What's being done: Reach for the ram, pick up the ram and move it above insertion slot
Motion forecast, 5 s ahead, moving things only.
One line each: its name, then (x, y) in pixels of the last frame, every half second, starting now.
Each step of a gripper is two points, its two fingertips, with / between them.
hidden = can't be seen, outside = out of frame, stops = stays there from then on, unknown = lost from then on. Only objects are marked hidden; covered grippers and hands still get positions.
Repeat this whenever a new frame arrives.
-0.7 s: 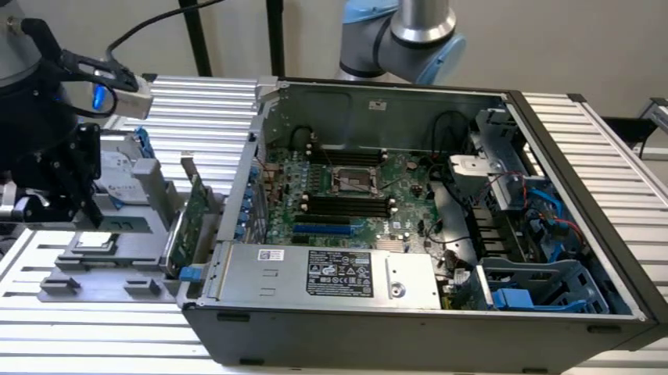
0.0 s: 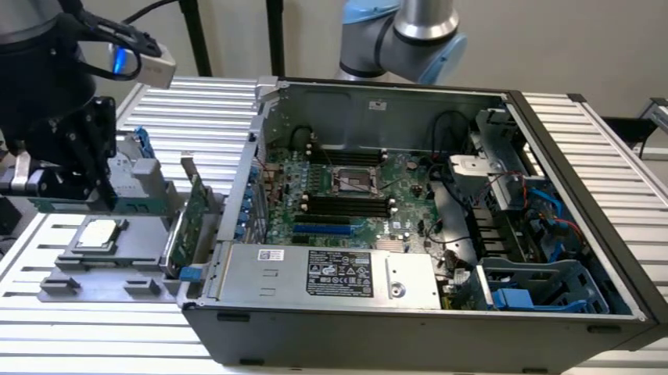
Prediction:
green RAM stick: (102, 206) (115, 191) (129, 177) (146, 164) (166, 154) (188, 150) (207, 143) (222, 133) (240, 128) (260, 125) (282, 124)
black robot gripper: (103, 210)/(107, 205) (116, 195)/(120, 190) (131, 181)/(135, 176) (149, 169)/(154, 164) (171, 160)/(175, 155) (194, 156)/(197, 151) (212, 149)/(215, 144) (226, 139)/(228, 133) (245, 133)/(247, 128) (266, 129)/(267, 124) (288, 128)/(289, 123)

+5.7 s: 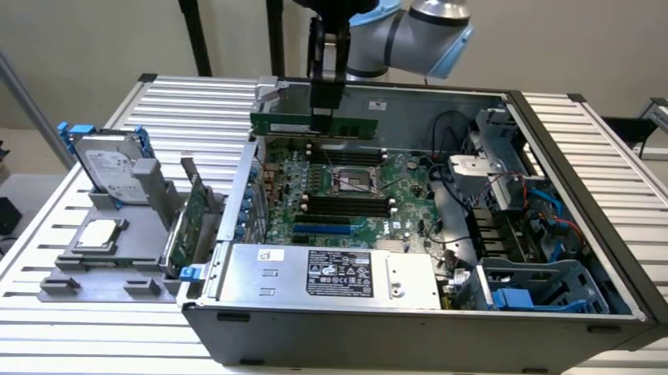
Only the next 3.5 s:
green RAM stick: (314, 126) (333, 128) (349, 128) (355, 127) (358, 128) stops
black robot gripper: (320, 131)/(322, 126) (341, 132)/(341, 127) (357, 133)/(357, 128) (362, 132)/(362, 127) (365, 132)/(365, 127) stops

